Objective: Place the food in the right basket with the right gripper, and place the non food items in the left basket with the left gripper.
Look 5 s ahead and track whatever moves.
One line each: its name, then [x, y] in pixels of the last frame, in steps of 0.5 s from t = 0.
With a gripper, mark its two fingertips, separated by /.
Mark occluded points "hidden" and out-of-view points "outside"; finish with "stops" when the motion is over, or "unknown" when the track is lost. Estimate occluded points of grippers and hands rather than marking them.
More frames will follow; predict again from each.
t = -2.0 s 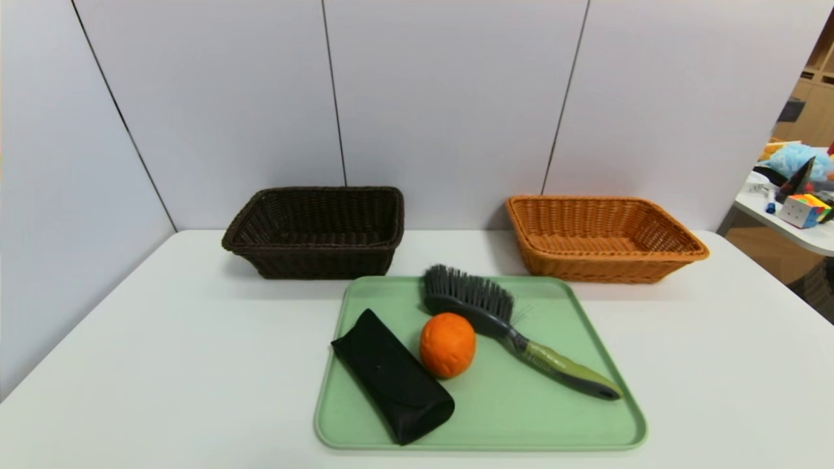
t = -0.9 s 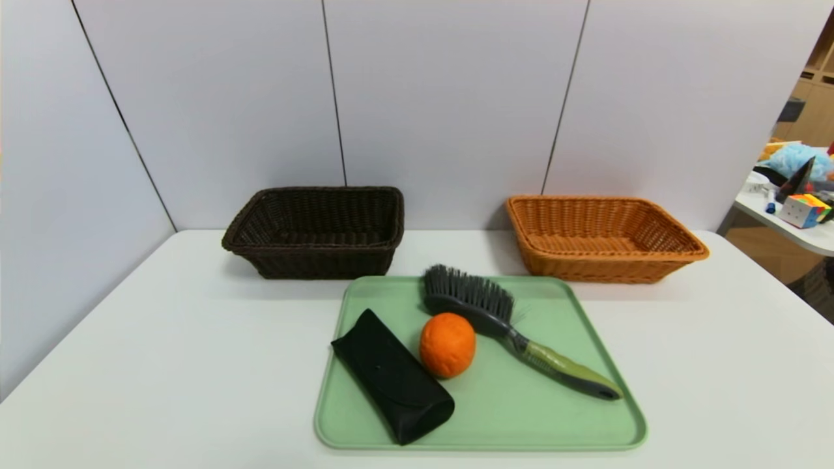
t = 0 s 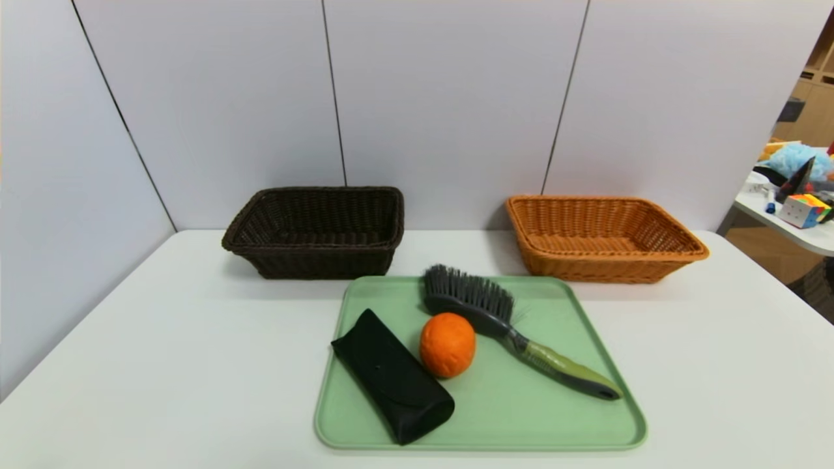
robot's left gripper: outside outside/[83, 414] [48, 340]/[133, 340] [100, 300]/[178, 297] [152, 301]/[221, 301] [202, 296]/[262, 303] [212, 291]/[269, 300] [220, 296]/[278, 307] [247, 290]/[302, 307] [251, 295]/[306, 312] [251, 297]/[306, 314]
robot's right gripper: outside outside [783, 395]/outside [702, 323]/[762, 306] [659, 330]/[708, 313] [640, 323]/[686, 306] [633, 324]/[677, 305] [623, 325]/[665, 302] [625, 328]/[667, 307] [618, 330]/[659, 307] [572, 306]/[611, 281]

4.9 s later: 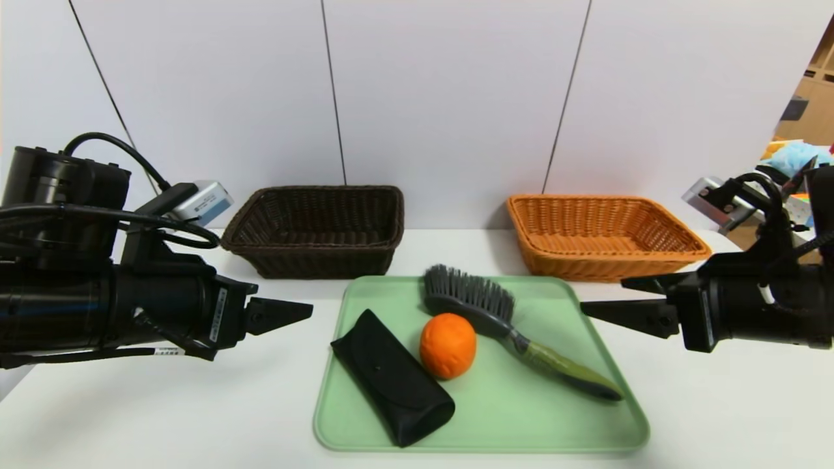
robot's left gripper: [252, 297]/[306, 314] [250, 299]/[305, 316] [249, 302]/[305, 320] [248, 306]/[304, 323] [248, 307]/[303, 324] [246, 311]/[302, 328] stops
robot's right gripper: [590, 313]/[630, 289] [531, 312]/[571, 287] [523, 316]/[567, 294] [533, 353]/[573, 315] [512, 372]/[546, 321] [501, 372]/[535, 323] [497, 365]/[533, 322] [508, 376]/[544, 332] [523, 399]/[554, 346] stops

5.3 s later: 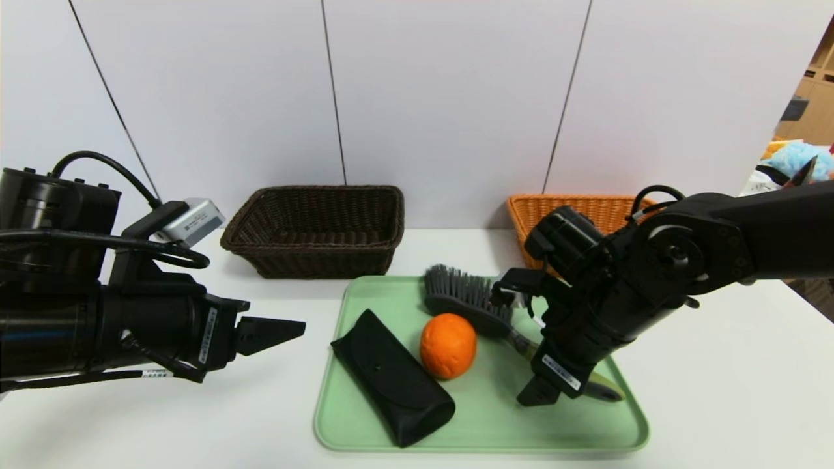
green-handled brush: [511, 331] [507, 333] [509, 334] [512, 324] [515, 309] [514, 297] [518, 320] [520, 331] stops
robot's left gripper: [243, 314]/[299, 332] [242, 315]/[298, 333] [241, 315]/[297, 333] [239, 314]/[295, 333] [236, 318]/[293, 336] [234, 317]/[290, 336] [231, 317]/[288, 336] [229, 316]/[286, 335] [229, 319]/[286, 338] [228, 322]/[285, 342] [228, 325]/[285, 345]
robot's right gripper: [526, 402]/[552, 345] [533, 387]/[546, 358] [537, 379]/[542, 367] [538, 362]/[544, 350] [537, 343]/[544, 332] [534, 323]/[541, 313] [527, 296]/[528, 295] [526, 277]/[527, 276] [532, 284]/[533, 283] [554, 310]/[555, 309] [552, 331]/[568, 314]

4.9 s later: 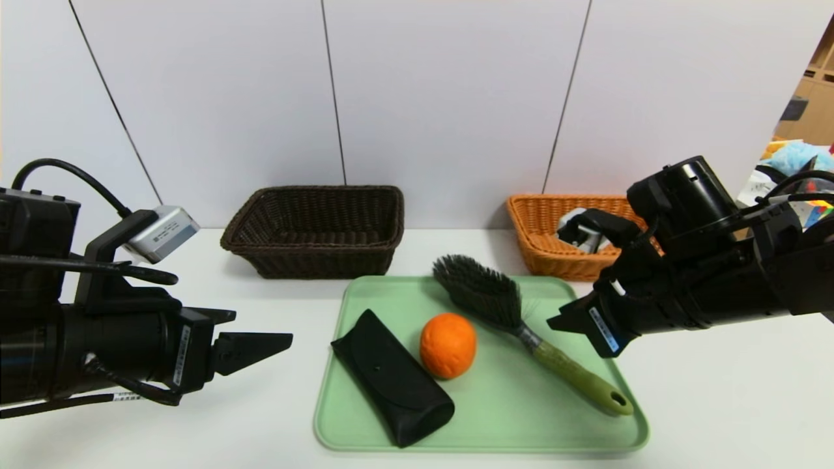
robot's right gripper: [555, 324]/[564, 315] [541, 347]/[569, 319] [535, 373]/[568, 334] [534, 366]/[569, 324] [524, 370]/[558, 329] [531, 382]/[561, 337] [539, 389]/[568, 340] [539, 393]/[567, 343] [539, 391]/[566, 343] [552, 376]/[558, 366] [554, 377]/[559, 366]

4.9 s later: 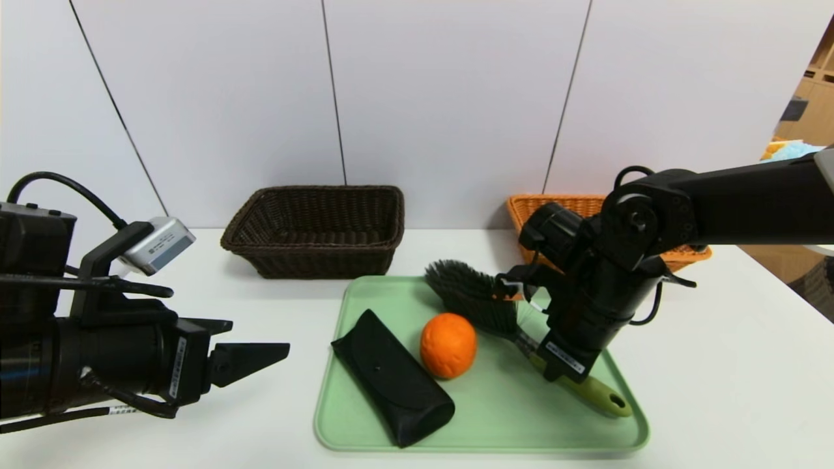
green-handled brush: [516, 335] [516, 318] [517, 311] [514, 308] [506, 293] [522, 277] [526, 240] [489, 203] [433, 182] [381, 191] [369, 181]
robot's left gripper: [225, 334]/[282, 353] [224, 335]/[281, 355] [224, 335]/[281, 355] [224, 334]/[281, 354] [223, 335]/[280, 355] [223, 335]/[280, 355] [221, 335]/[278, 355] [221, 338]/[278, 356] [220, 349]/[277, 368] stops
robot's right gripper: [554, 378]/[560, 368] [552, 356]/[558, 346] [555, 349]/[561, 339] [549, 342]/[556, 333] [543, 324]/[551, 315] [556, 307]/[564, 298] [558, 271]/[567, 263] [516, 238]/[525, 232] [455, 222]/[464, 216] [413, 233]/[421, 225] [403, 216]/[411, 209]

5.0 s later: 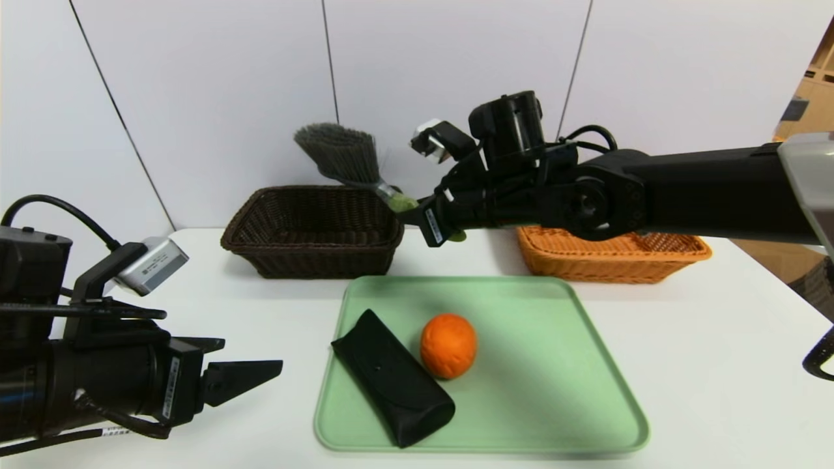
green-handled brush: [369, 181] [365, 196] [367, 213] [368, 225] [368, 227] [373, 227] stops
robot's left gripper: [217, 353]/[275, 371] [217, 355]/[275, 372] [217, 355]/[275, 372] [217, 354]/[275, 371] [217, 353]/[275, 370] [218, 348]/[276, 365] [218, 347]/[276, 364] [219, 347]/[277, 363] [223, 347]/[280, 364] [228, 340]/[291, 349] [234, 335]/[311, 328]
robot's right gripper: [403, 216]/[411, 209] [402, 234]/[409, 226] [406, 242]/[413, 234] [400, 246]/[419, 224] [394, 241]/[423, 209] [410, 198]/[446, 165] [451, 166]/[493, 138] [488, 209]/[530, 184] [535, 253]/[580, 227] [563, 314]/[605, 276] [557, 337]/[597, 293]

